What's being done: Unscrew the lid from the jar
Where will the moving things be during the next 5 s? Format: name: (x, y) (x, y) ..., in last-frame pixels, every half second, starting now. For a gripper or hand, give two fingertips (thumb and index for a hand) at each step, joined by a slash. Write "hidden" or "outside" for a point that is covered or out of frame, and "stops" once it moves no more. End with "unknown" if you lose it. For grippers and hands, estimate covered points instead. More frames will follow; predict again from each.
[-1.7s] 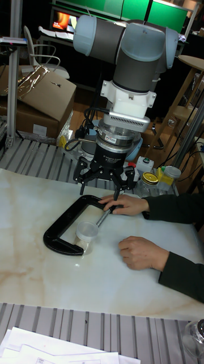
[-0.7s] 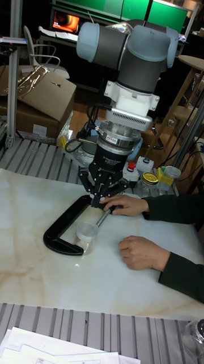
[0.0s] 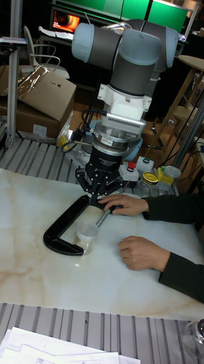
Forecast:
black two-finger gripper: (90, 205)/(93, 205) (87, 206)/(91, 207) (85, 207)/(88, 207) (87, 205)/(90, 206) (96, 202)/(99, 203) (90, 209)/(93, 209) (90, 207)/(93, 208) (91, 206)/(94, 206) (93, 204)/(96, 204) (95, 205)/(98, 205) (93, 213)/(96, 213)

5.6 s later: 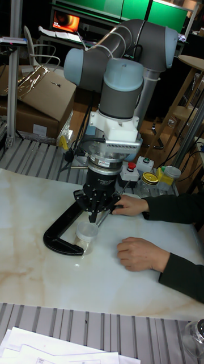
black two-finger gripper: (91, 222)/(94, 222) (83, 220)/(99, 219) (77, 221)/(102, 220) (73, 224)/(104, 222) (74, 228)/(104, 226) (75, 231)/(103, 228) (75, 233)/(102, 229) (75, 234)/(101, 229) stops
hand on the left: (123, 241)/(121, 250) (108, 241)/(97, 251) (103, 242)/(87, 253) (103, 243)/(87, 254) (104, 243)/(86, 252) (104, 243)/(85, 250) stops

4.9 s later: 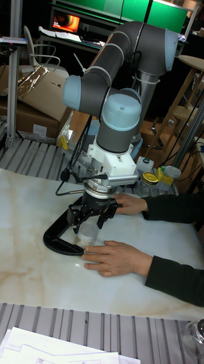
translucent white lid: (88, 232) (88, 232) (88, 232) (88, 232) (89, 233) (89, 234) (90, 235) (91, 236) (92, 238) (92, 239) (92, 241)
clear plastic jar: (86, 241) (86, 241) (86, 241) (86, 241) (86, 242) (86, 242) (88, 244) (89, 245) (89, 246) stops
black C-clamp: (80, 223) (80, 223) (80, 223) (80, 223) (80, 224) (80, 225) (82, 227) (83, 229) (83, 231) stops
black two-finger gripper: (76, 234)/(100, 228) (76, 234)/(100, 229) (76, 235)/(100, 231) (77, 235)/(99, 231) (78, 237)/(99, 230) (79, 239)/(98, 229) (83, 242)/(97, 228) (87, 245)/(97, 228) (90, 248)/(96, 228) (91, 250)/(96, 229) (93, 252)/(95, 230)
hand on the left: (105, 243)/(85, 249) (105, 243)/(85, 249) (105, 243)/(85, 249) (104, 243)/(85, 249) (104, 243)/(85, 250) (104, 243)/(85, 251) (102, 246)/(85, 254) (100, 248)/(85, 256) stops
hand on the right: (113, 211)/(104, 209) (113, 211)/(104, 209) (113, 211)/(104, 209) (113, 211)/(104, 209) (112, 212)/(104, 209) (112, 212)/(104, 210) (113, 214)/(105, 211) (114, 215)/(106, 212) (114, 216)/(106, 213) stops

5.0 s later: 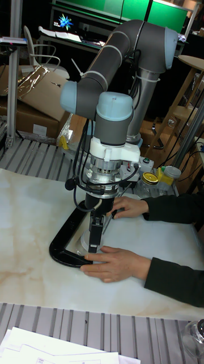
translucent white lid: (92, 241) (92, 239) (92, 238) (95, 238) (99, 239) (101, 240) (95, 240) (91, 239) (90, 239) (89, 241) (88, 242)
clear plastic jar: (88, 247) (89, 247) (89, 247) (92, 248) (96, 249) (98, 250) (92, 250) (88, 249) (86, 248) (86, 250) (86, 251)
black C-clamp: (83, 232) (83, 232) (83, 232) (75, 223) (60, 209) (48, 197) stops
black two-finger gripper: (93, 252)/(95, 230) (89, 246)/(98, 227) (85, 240)/(100, 224) (80, 238)/(100, 224) (75, 237)/(99, 227) (72, 237)/(98, 229) (75, 235)/(101, 228) (77, 237)/(102, 230) (77, 242)/(102, 235) (78, 244)/(101, 238) (78, 246)/(100, 239)
hand on the left: (101, 249)/(85, 257) (102, 244)/(83, 254) (102, 240)/(81, 252) (105, 239)/(82, 251) (109, 241)/(86, 252) (112, 243)/(88, 252) (105, 244)/(82, 254) (102, 244)/(78, 254) (100, 243)/(76, 252) (99, 245)/(76, 254) (99, 246)/(76, 256)
hand on the right: (114, 217)/(107, 214) (114, 217)/(107, 214) (113, 217)/(107, 214) (108, 213)/(99, 207) (98, 207)/(87, 196) (93, 206)/(78, 192) (103, 231)/(87, 219) (108, 241)/(92, 229) (109, 242)/(94, 230) (109, 244)/(93, 230) (110, 245)/(93, 231)

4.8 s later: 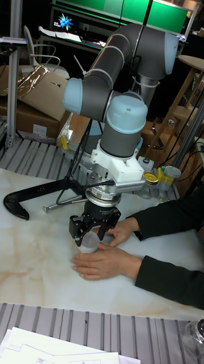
translucent white lid: (88, 242) (88, 242) (88, 241) (88, 241) (87, 240) (89, 242) (91, 243) (92, 244) stops
clear plastic jar: (86, 251) (86, 250) (86, 250) (86, 250) (85, 249) (87, 251) (88, 252) (90, 253) stops
black two-finger gripper: (78, 246)/(100, 240) (79, 247)/(99, 238) (80, 247)/(98, 237) (84, 249)/(96, 234) (89, 251)/(93, 231) (86, 252)/(100, 235) (84, 252)/(104, 239) (82, 252)/(105, 241) (81, 252)/(106, 244) stops
hand on the left: (99, 246)/(76, 256) (99, 246)/(76, 256) (99, 246)/(76, 255) (99, 246)/(75, 256) (98, 246)/(73, 256) (100, 246)/(76, 257) (101, 247)/(79, 258) (102, 248)/(81, 260) (103, 249)/(83, 262) stops
hand on the right: (110, 245)/(93, 231) (110, 245)/(93, 231) (110, 246)/(93, 231) (109, 245)/(93, 231) (109, 245)/(92, 231) (110, 246)/(94, 232) (111, 247)/(95, 232) (111, 247)/(96, 233) stops

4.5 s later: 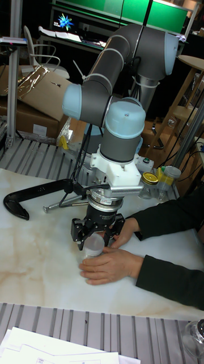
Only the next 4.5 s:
translucent white lid: (93, 244) (93, 244) (93, 244) (92, 242) (92, 239) (89, 235) (82, 230) (74, 224) (66, 231) (56, 247)
clear plastic jar: (91, 254) (91, 254) (90, 254) (89, 252) (88, 251) (87, 250) (87, 248) (88, 247) (90, 244) (93, 240)
black two-finger gripper: (81, 250)/(106, 246) (82, 251)/(105, 245) (83, 252)/(104, 245) (86, 251)/(100, 239) (89, 249)/(96, 232) (90, 247)/(91, 226) (79, 240)/(86, 222) (68, 234)/(81, 218) (62, 231)/(78, 218) (60, 230)/(75, 220)
hand on the left: (103, 249)/(83, 262) (103, 249)/(83, 262) (103, 249)/(82, 261) (102, 248)/(80, 260) (101, 248)/(78, 258) (99, 247)/(77, 256) (99, 246)/(77, 255) (99, 245)/(76, 253) (102, 243)/(77, 250) (105, 242)/(79, 247)
hand on the right: (111, 248)/(97, 234) (111, 248)/(97, 234) (111, 248)/(97, 234) (110, 247)/(95, 233) (109, 246)/(94, 232) (108, 245)/(93, 232) (106, 243)/(91, 232) (105, 241)/(89, 233) (105, 240)/(86, 232) (106, 240)/(82, 232)

